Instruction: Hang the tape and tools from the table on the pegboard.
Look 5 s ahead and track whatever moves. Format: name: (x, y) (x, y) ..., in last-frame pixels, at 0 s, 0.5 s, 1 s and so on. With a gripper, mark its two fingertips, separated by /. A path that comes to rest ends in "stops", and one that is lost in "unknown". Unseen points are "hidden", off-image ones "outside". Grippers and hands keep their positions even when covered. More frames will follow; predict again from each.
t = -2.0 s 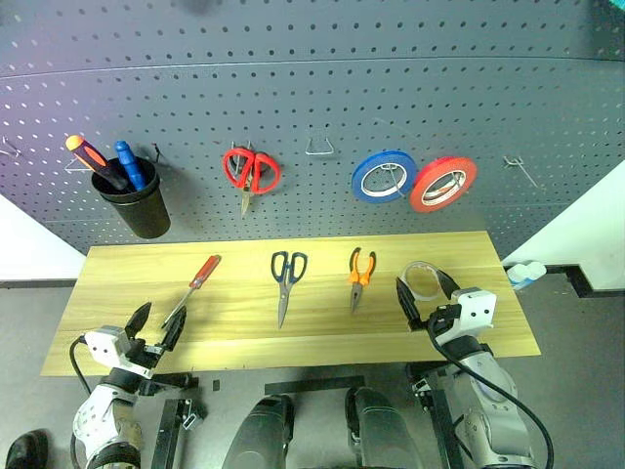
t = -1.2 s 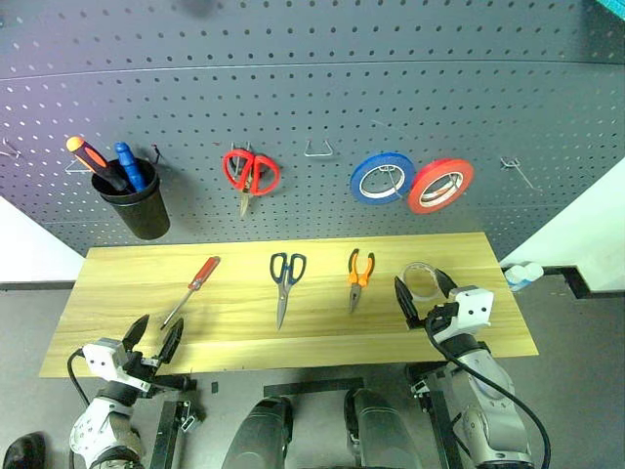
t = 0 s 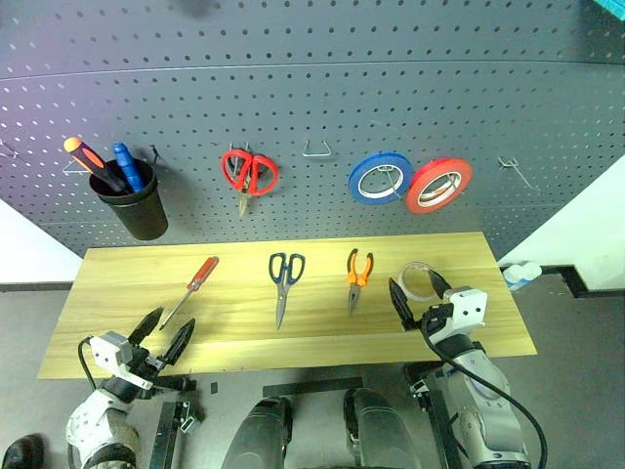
white tape roll: (421, 281) (421, 281) (421, 281) (421, 281) (421, 281) (421, 281) (421, 281) (421, 281) (427, 282) (443, 297) (508, 262)
left gripper: (162, 307)/(194, 319) (214, 282)/(240, 310) (244, 267)/(272, 290) (263, 258)/(290, 287) (271, 259)/(296, 289) (267, 265)/(293, 296) (264, 272)/(289, 303) (262, 268)/(288, 300) (264, 266)/(290, 299) (254, 268)/(278, 307) (256, 275)/(274, 316)
right gripper: (390, 278)/(429, 270) (387, 279)/(426, 271) (386, 277)/(425, 268) (383, 281)/(420, 271) (385, 283)/(419, 273) (390, 290)/(420, 278) (395, 297)/(422, 283) (399, 297)/(420, 286) (407, 290)/(415, 286) (425, 298)/(433, 296) (481, 256)/(491, 258)

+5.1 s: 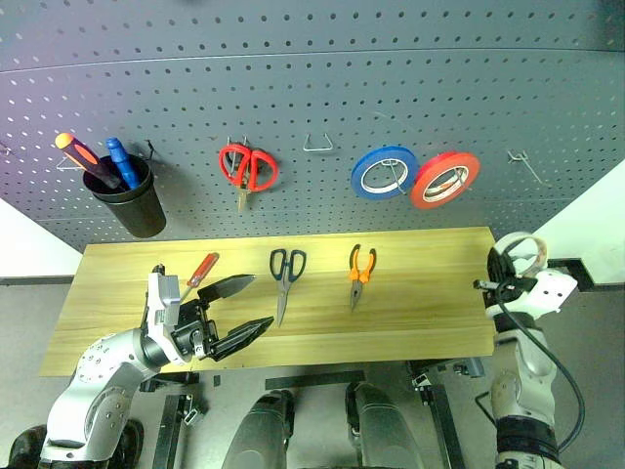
white tape roll: (520, 255) (533, 218) (541, 188) (520, 183) (518, 183) (520, 183) (520, 183) (520, 183) (520, 183) (521, 183) (525, 183)
left gripper: (256, 277)/(273, 318) (254, 276)/(272, 317) (253, 275)/(270, 316) (253, 276)/(272, 318) (243, 275)/(265, 315) (223, 268)/(250, 304) (223, 270)/(250, 306) (224, 266)/(253, 303) (232, 255)/(264, 293) (235, 249)/(269, 286) (216, 267)/(251, 301)
right gripper: (492, 248)/(503, 250) (504, 212)/(515, 216) (509, 184)/(520, 187) (484, 198)/(511, 198) (425, 250)/(466, 248) (359, 270)/(390, 259) (352, 277)/(378, 272) (345, 274)/(372, 272) (344, 274)/(368, 272) (351, 277)/(363, 274) (352, 276)/(365, 273)

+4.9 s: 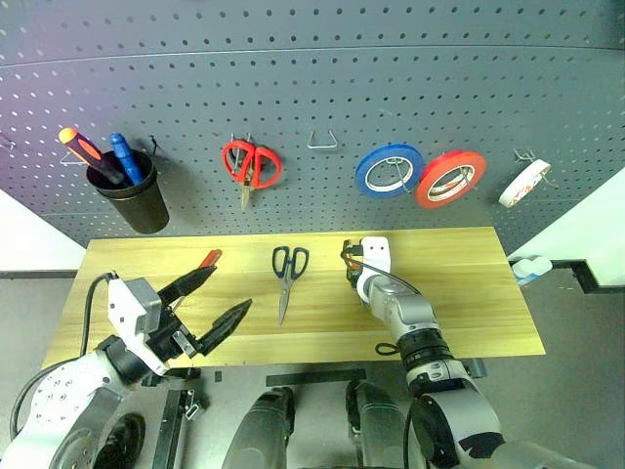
orange-handled pliers: (359, 274) (361, 271) (360, 274) (359, 232) (358, 179) (341, 114) (325, 74) (329, 58) (323, 65) (323, 64) (333, 55)
left gripper: (217, 266)/(252, 299) (213, 273)/(248, 307) (205, 279)/(238, 314) (196, 284)/(227, 318) (190, 285)/(220, 320) (192, 288)/(222, 322) (194, 287)/(225, 320) (197, 288)/(228, 322) (200, 288)/(231, 321) stops
right gripper: (352, 277)/(364, 274) (353, 274)/(367, 271) (350, 275)/(369, 271) (346, 238)/(370, 234) (345, 190)/(371, 186) (324, 126)/(353, 124) (307, 84)/(340, 85) (309, 66)/(344, 67) (304, 73)/(339, 74) (304, 72)/(339, 72) (312, 62)/(350, 64)

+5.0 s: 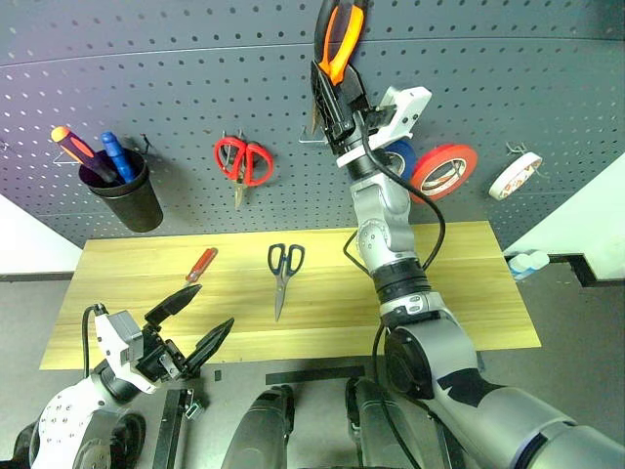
orange-handled pliers: (333, 55) (332, 63) (318, 101) (313, 119) (313, 120) (318, 121) stops
left gripper: (202, 285)/(234, 318) (203, 282)/(235, 317) (203, 283)/(236, 316) (204, 284)/(237, 317) (205, 285)/(238, 319) (198, 278)/(231, 304) (198, 272)/(234, 282) (223, 276)/(264, 277) (246, 289)/(279, 291) (267, 290)/(290, 292) (271, 287)/(296, 289)
right gripper: (312, 62)/(350, 64) (312, 69)/(349, 70) (294, 109)/(336, 98) (293, 115)/(347, 99) (328, 82)/(386, 74) (376, 159)/(427, 144) (374, 245)/(409, 224) (368, 266)/(391, 236) (363, 256)/(388, 227) (360, 251)/(385, 222) (361, 248)/(389, 220)

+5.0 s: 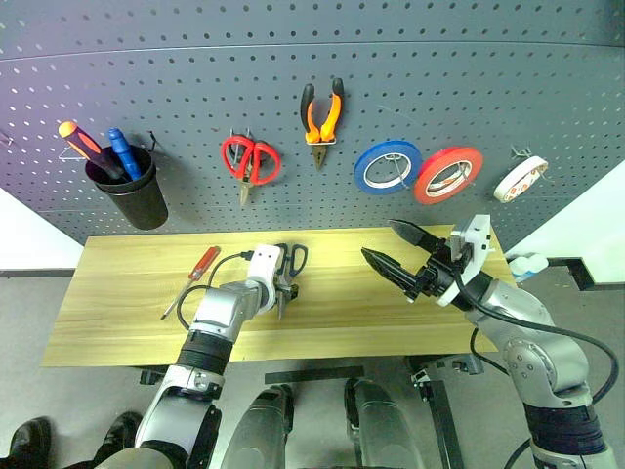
white tape roll: (522, 179) (519, 179) (510, 175) stops
blue-handled scissors: (286, 274) (286, 274) (289, 275) (288, 276) (275, 270) (273, 268) (276, 262) (274, 252) (267, 230) (264, 214) (255, 206)
left gripper: (271, 287)/(296, 289) (276, 284)/(288, 284) (278, 285)/(287, 286) (278, 287)/(287, 288) (265, 283)/(273, 285) (262, 281)/(271, 284) (266, 275)/(275, 278) (264, 266)/(272, 269) (253, 243)/(263, 247) (249, 228)/(260, 233) (239, 220)/(250, 225)
right gripper: (361, 248)/(389, 220) (361, 239)/(391, 211) (361, 238)/(391, 209) (370, 288)/(389, 253) (376, 288)/(395, 251) (379, 290)/(397, 251) (382, 290)/(398, 250) (400, 314)/(415, 272) (415, 280)/(434, 247) (411, 283)/(425, 243) (411, 273)/(421, 232)

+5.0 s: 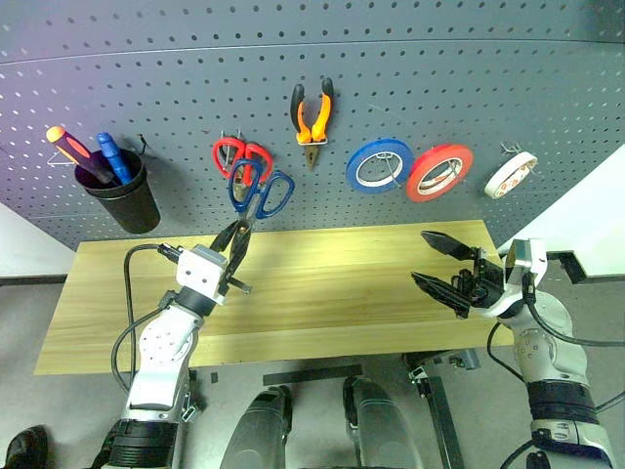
white tape roll: (509, 175) (509, 175) (509, 175) (509, 175) (508, 175) (506, 174) (506, 174) (506, 174) (513, 167) (518, 160) (521, 154)
orange-handled pliers: (311, 121) (311, 121) (311, 121) (311, 121) (311, 121) (311, 121) (311, 121) (311, 121) (311, 112) (308, 102) (304, 95)
blue-handled scissors: (255, 206) (239, 196) (232, 198) (235, 198) (236, 193) (238, 191) (239, 182) (244, 179) (240, 173) (234, 167) (228, 163)
left gripper: (239, 220)/(250, 225) (225, 213)/(236, 217) (222, 216)/(232, 220) (228, 217)/(239, 222) (228, 211)/(239, 216) (227, 212)/(242, 218) (209, 228)/(249, 238) (181, 263)/(217, 271) (173, 262)/(204, 269) (176, 261)/(202, 269) (181, 259)/(200, 265)
right gripper: (411, 273)/(421, 232) (409, 272)/(421, 233) (407, 272)/(420, 233) (407, 270)/(420, 232) (407, 268)/(420, 230) (405, 266)/(416, 225) (404, 265)/(416, 225) (394, 278)/(407, 241) (396, 294)/(410, 256) (402, 294)/(417, 256) (406, 292)/(423, 254)

